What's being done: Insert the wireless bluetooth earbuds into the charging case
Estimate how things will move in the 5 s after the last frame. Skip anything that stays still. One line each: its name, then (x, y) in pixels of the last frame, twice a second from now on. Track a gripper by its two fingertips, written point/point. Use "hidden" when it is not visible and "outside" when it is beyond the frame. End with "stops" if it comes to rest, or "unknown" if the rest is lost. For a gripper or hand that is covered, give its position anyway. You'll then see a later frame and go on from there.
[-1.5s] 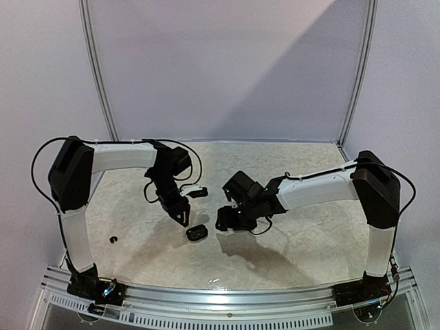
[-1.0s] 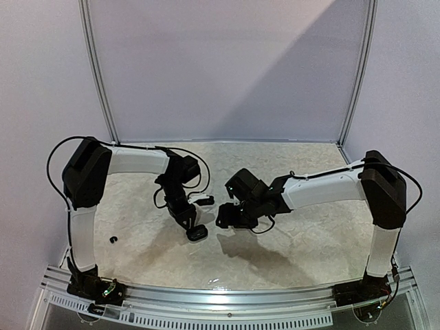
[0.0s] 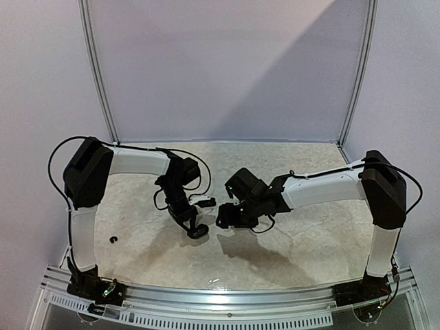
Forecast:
black charging case: (198, 232) hidden hidden hidden hidden hidden hidden (199, 149) (197, 153) (195, 158) (193, 158)
robot's left gripper: (192, 233)/(193, 233) (186, 181)/(186, 182) (190, 137)/(190, 139) (192, 130)/(192, 132) (194, 131)/(194, 132) (194, 131)/(194, 132) (193, 119)/(193, 138) (187, 125)/(189, 146) (189, 145)/(189, 156) (188, 153)/(188, 158) (186, 151)/(185, 156)
robot's right gripper: (217, 223)/(234, 223) (222, 200)/(237, 198) (214, 172)/(227, 161) (199, 156)/(212, 145) (197, 150)/(203, 144) (197, 148)/(201, 144) (198, 153)/(201, 149) (199, 159)/(201, 154) (198, 164)/(200, 158) (198, 167)/(199, 161) (196, 163)/(201, 149)

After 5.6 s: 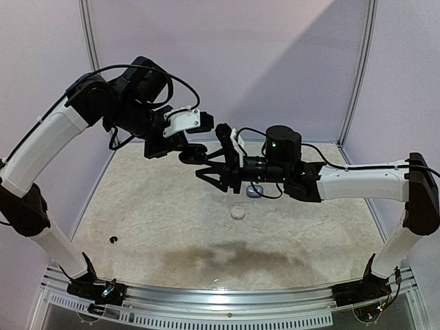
robot's left gripper: (186, 146)/(186, 150) (186, 145)/(186, 149) (186, 143)/(186, 146) (186, 144)/(187, 147) (187, 144)/(187, 147) (187, 144)/(187, 147) (187, 144)/(187, 147) (184, 130)/(185, 149) (189, 115)/(190, 125) (198, 156)/(197, 159) (189, 150)/(186, 161)
robot's right gripper: (197, 174)/(201, 161) (196, 164)/(199, 156) stops

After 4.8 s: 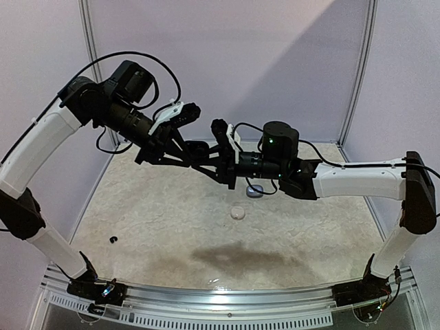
black earbud: hidden hidden hidden hidden hidden hidden hidden hidden (198, 148) (192, 142) (185, 152)
robot's left gripper: (191, 158)/(189, 164) (193, 142)/(192, 151) (193, 141)/(193, 148) (196, 145)/(196, 151) (197, 151)/(197, 152) (194, 154)/(194, 156) (192, 159)/(192, 160) (196, 156)/(195, 157) (196, 150)/(196, 152) (187, 141)/(187, 142) (179, 150)/(179, 152)

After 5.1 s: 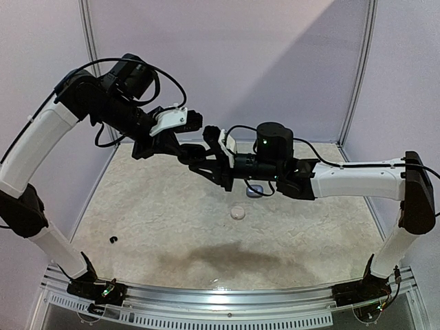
robot's left gripper: (179, 152)/(179, 153) (179, 153)/(178, 154) (183, 152)/(182, 156) (184, 142)/(182, 152) (176, 131)/(175, 144) (111, 160)/(117, 173) (106, 221)/(109, 226) (109, 231)/(113, 236) (111, 235)/(114, 239) (112, 246)/(114, 249) (112, 245)/(113, 246)

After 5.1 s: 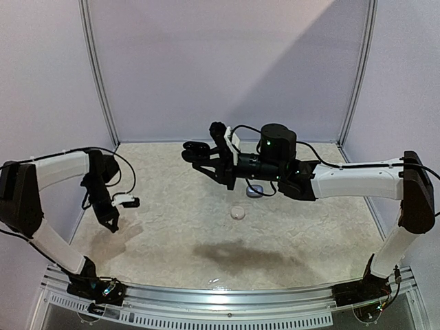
black charging case: (196, 152) (187, 157) (182, 159) (181, 159) (181, 159) (180, 160) (180, 159) (179, 158) (180, 158) stops
black earbud: (115, 230) (147, 130) (185, 129) (185, 143) (184, 152) hidden hidden hidden hidden hidden hidden
robot's left gripper: (114, 230)/(115, 232) (143, 131)/(144, 134) (181, 129)/(181, 133) (185, 150)/(185, 153) (185, 155)/(185, 157) (183, 159)/(183, 161) (184, 158)/(184, 164) (184, 151)/(184, 163) (184, 131)/(184, 145) (160, 148)/(163, 156) (174, 153)/(176, 161)
robot's right gripper: (194, 165)/(196, 158) (187, 169)/(189, 162) (182, 171)/(183, 164) (181, 170)/(182, 163) (180, 171)/(181, 164) (180, 173)/(182, 166) (179, 173)/(181, 166) (177, 170)/(179, 162) (179, 171)/(181, 165) stops

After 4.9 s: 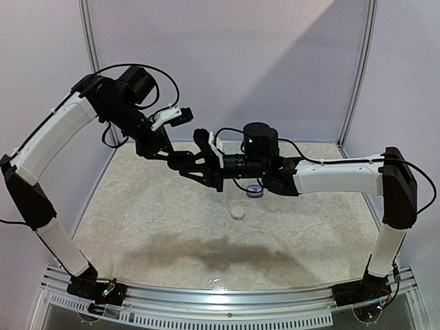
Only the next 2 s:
black charging case: (181, 161) (186, 159) (200, 183) (211, 204) (211, 205)
robot's left gripper: (172, 152)/(174, 160) (174, 149)/(176, 159) (149, 134)/(162, 154) stops
robot's right gripper: (180, 173)/(182, 166) (180, 174)/(182, 167) (196, 183)/(199, 182) (208, 206)/(214, 210) (205, 199)/(226, 209)

